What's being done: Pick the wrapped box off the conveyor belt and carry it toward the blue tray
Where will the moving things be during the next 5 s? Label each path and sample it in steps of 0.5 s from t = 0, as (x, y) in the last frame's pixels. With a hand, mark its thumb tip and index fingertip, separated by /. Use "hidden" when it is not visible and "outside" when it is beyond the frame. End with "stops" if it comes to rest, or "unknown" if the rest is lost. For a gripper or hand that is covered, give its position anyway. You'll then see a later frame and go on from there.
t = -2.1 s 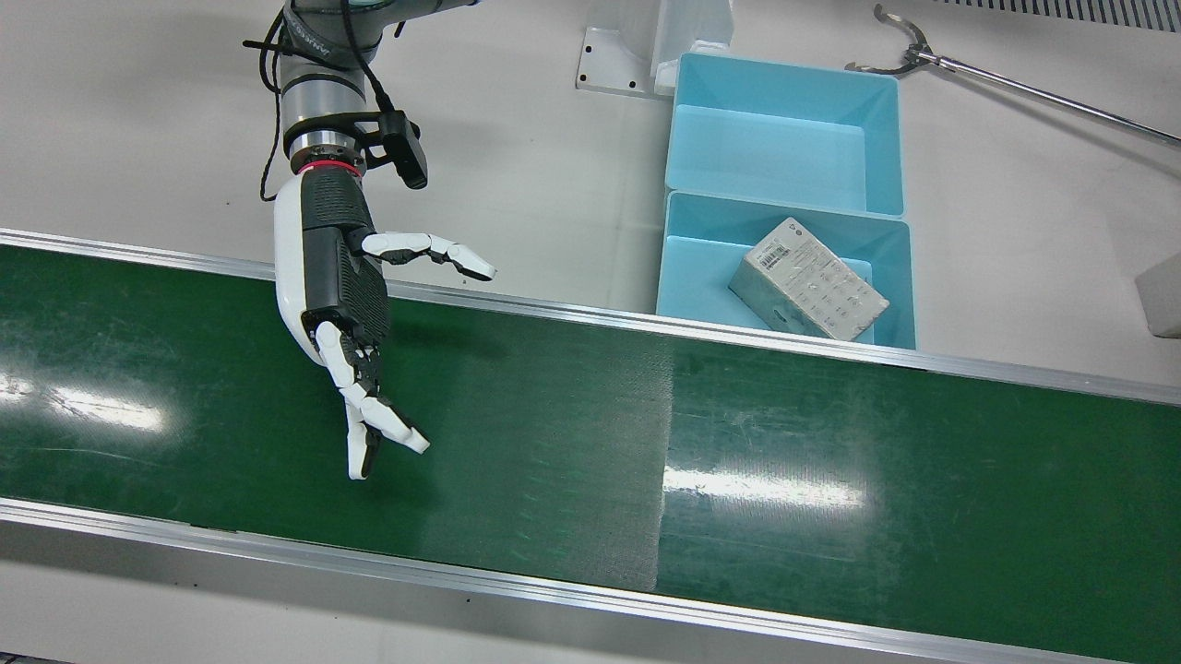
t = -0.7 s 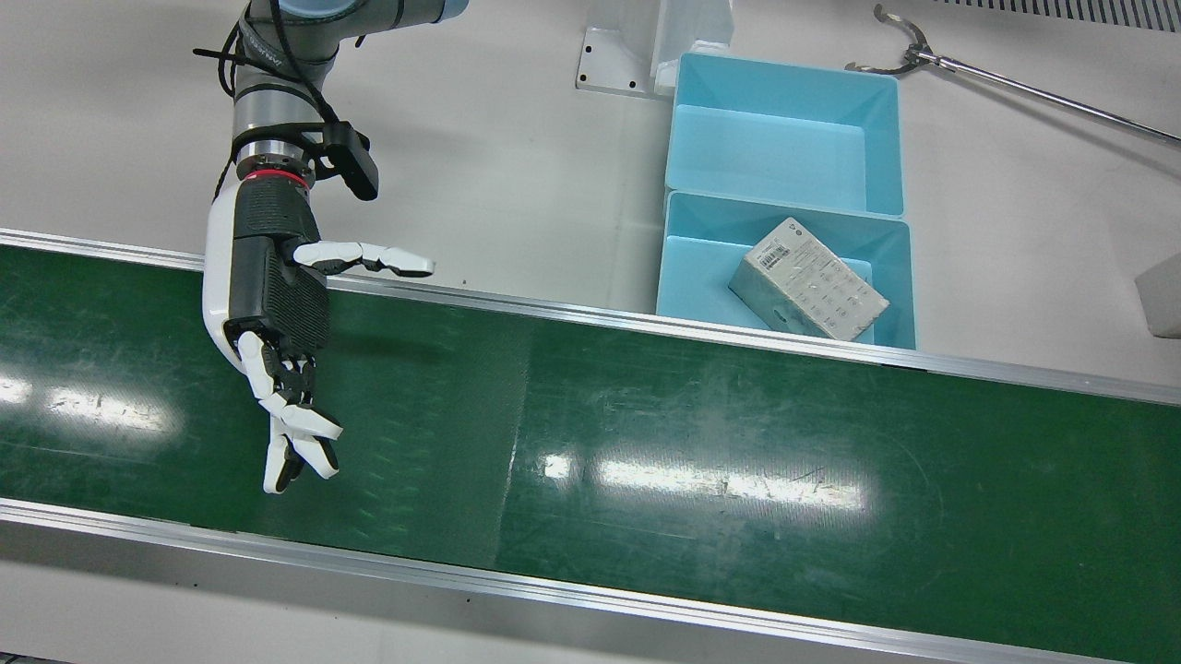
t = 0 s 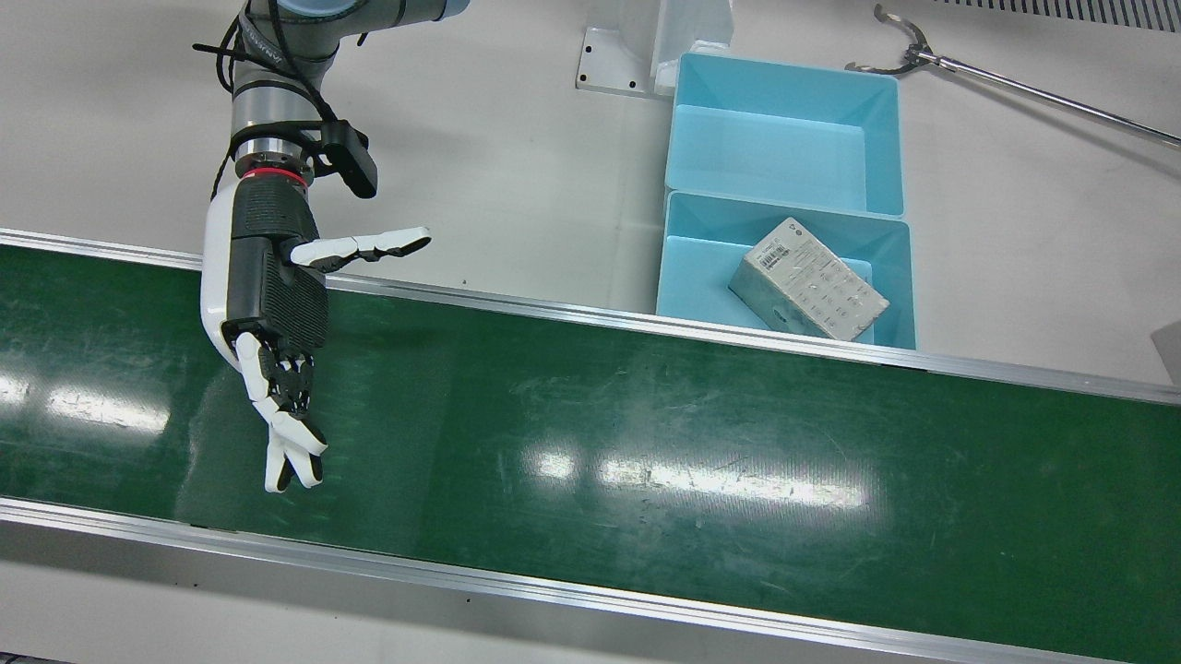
white plastic-wrapped box: (1175, 350) hidden (1174, 522) (1160, 519) (1137, 507) (1104, 495) (1053, 486) (993, 477) (934, 467) (871, 458) (807, 449)
five-fingered robot hand: (430, 236)/(325, 450) (437, 251)/(332, 454) (439, 249)/(337, 451) (439, 249)/(338, 450) (444, 250)/(346, 449) (444, 249)/(348, 449) (442, 249)/(347, 449) (443, 253)/(351, 446) (444, 256)/(354, 444) (433, 268)/(340, 455) (425, 282)/(328, 473)

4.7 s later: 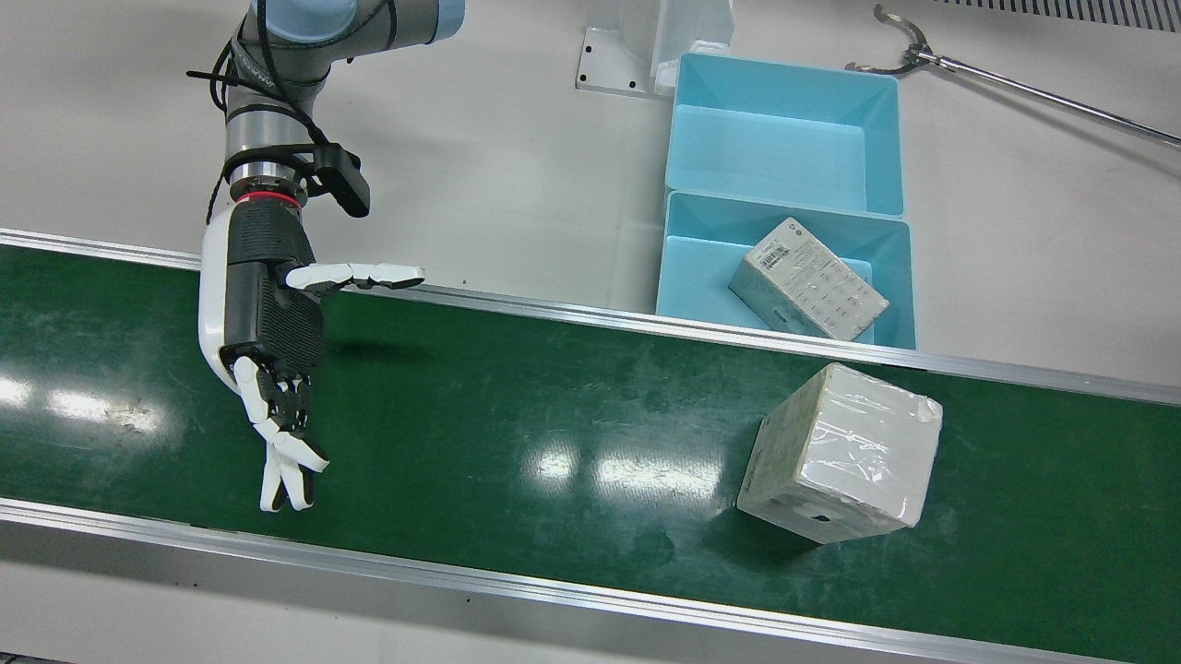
white plastic-wrapped box: (841, 454) (778, 445) (715, 437) (649, 427) (580, 416) (514, 407) (471, 396) (446, 377) (562, 297) (677, 216) (787, 152)
five-fingered robot hand: (423, 277)/(327, 465) (427, 286)/(329, 480) (432, 295)/(331, 494) (452, 298)/(355, 501) (472, 296)/(381, 504) (472, 292)/(380, 509) (466, 306)/(411, 480) (472, 307)/(448, 448) (577, 214)/(544, 390) (681, 120)/(640, 333) (789, 50)/(747, 276)

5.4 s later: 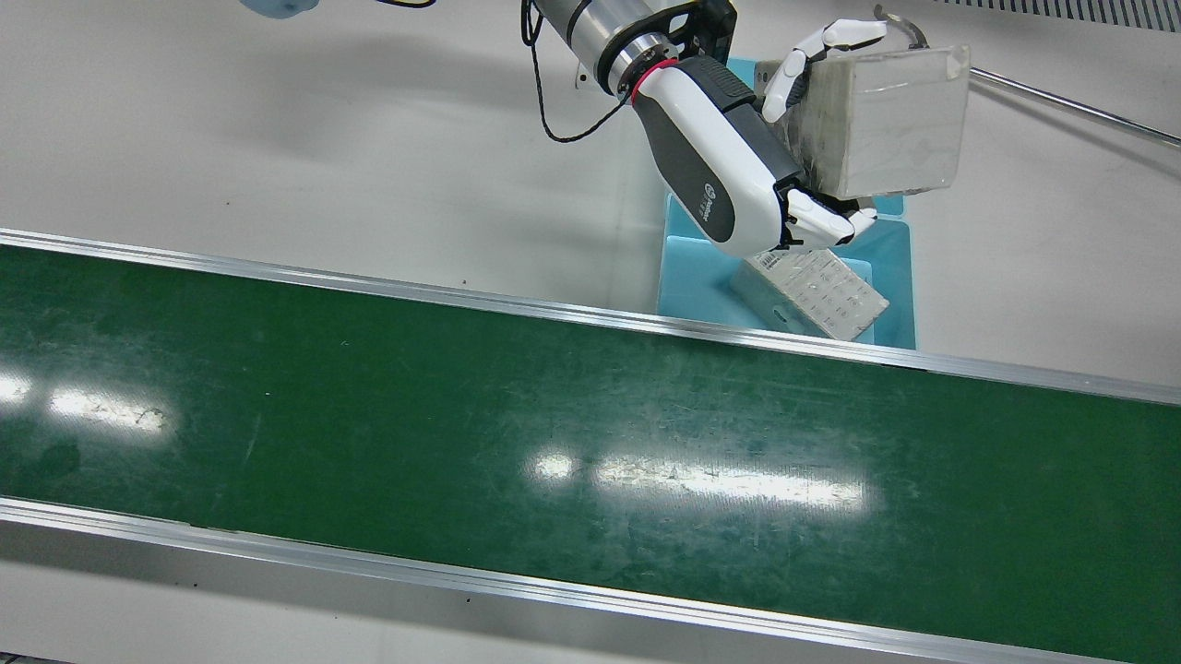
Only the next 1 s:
white plastic-wrapped box: (867, 124) (889, 117) (911, 111)
five-fingered robot hand: (884, 29)/(851, 231) (891, 22)/(907, 231) (898, 14)/(963, 231)

